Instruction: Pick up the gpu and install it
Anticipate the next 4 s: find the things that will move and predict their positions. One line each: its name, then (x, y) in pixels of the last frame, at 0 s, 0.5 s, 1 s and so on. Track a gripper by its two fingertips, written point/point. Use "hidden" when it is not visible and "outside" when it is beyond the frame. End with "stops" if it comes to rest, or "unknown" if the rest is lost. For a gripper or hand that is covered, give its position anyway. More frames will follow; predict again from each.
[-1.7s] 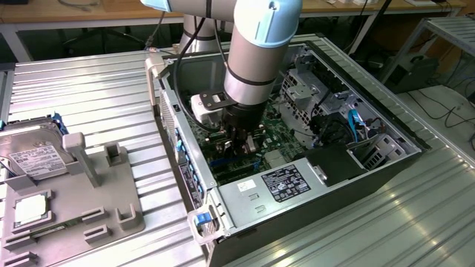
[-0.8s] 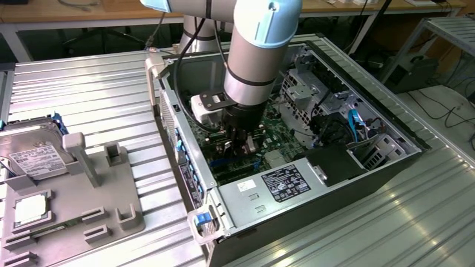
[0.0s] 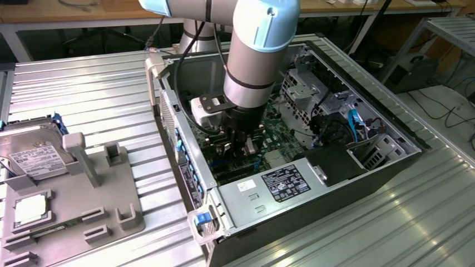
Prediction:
gripper: (229, 150)/(233, 157) (229, 150)/(232, 157) (228, 151)/(231, 158) (228, 151)/(231, 158) (228, 150)/(231, 158) (229, 144)/(233, 154) (230, 138)/(235, 147) (232, 132)/(237, 142) (233, 134)/(236, 140)

